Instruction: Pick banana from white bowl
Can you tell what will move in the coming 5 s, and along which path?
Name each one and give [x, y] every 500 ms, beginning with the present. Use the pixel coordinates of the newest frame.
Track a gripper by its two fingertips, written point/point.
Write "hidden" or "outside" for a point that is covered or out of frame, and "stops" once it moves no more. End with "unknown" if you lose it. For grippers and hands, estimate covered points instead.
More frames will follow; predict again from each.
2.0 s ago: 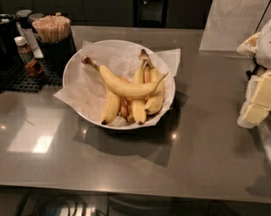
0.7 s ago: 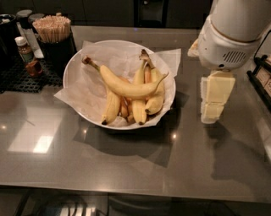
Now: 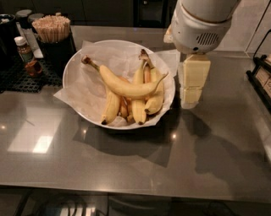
robot gripper: [164, 40]/[187, 107] [159, 26]/[180, 89] [156, 18]/[175, 81] [155, 18]/[170, 82] [152, 28]/[161, 93] [134, 27]/[143, 91] [128, 25]/[136, 89] [125, 32]/[129, 92] [125, 44]/[124, 99] [124, 55]/[121, 103] [122, 60]/[119, 101]

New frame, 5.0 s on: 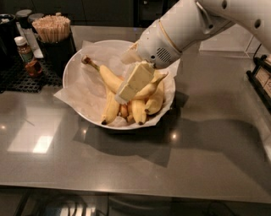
curved yellow banana: [129, 87] [129, 87] [129, 87] [129, 87] [129, 87] [129, 87] [130, 87] [131, 88] [128, 89] [124, 90] [121, 91]
robot gripper: [122, 60]/[119, 101] [118, 68]/[116, 95] [119, 65]/[117, 98] [120, 64]/[118, 101] [122, 69]/[118, 104] [124, 73]/[118, 107] [125, 76]/[118, 110] [127, 79]/[120, 105] [126, 81]/[118, 103] [124, 83]/[115, 103] [122, 85]/[111, 104]

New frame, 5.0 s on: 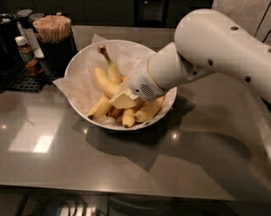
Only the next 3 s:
curved yellow banana: [121, 91] [121, 91] [119, 88] [115, 84] [104, 70] [89, 52] [112, 65]
robot gripper: [122, 85]/[111, 104] [122, 84]/[111, 103] [120, 81]/[109, 101] [117, 77]/[106, 97] [107, 63]/[97, 87] [94, 44]/[84, 73] [113, 54]/[102, 82]

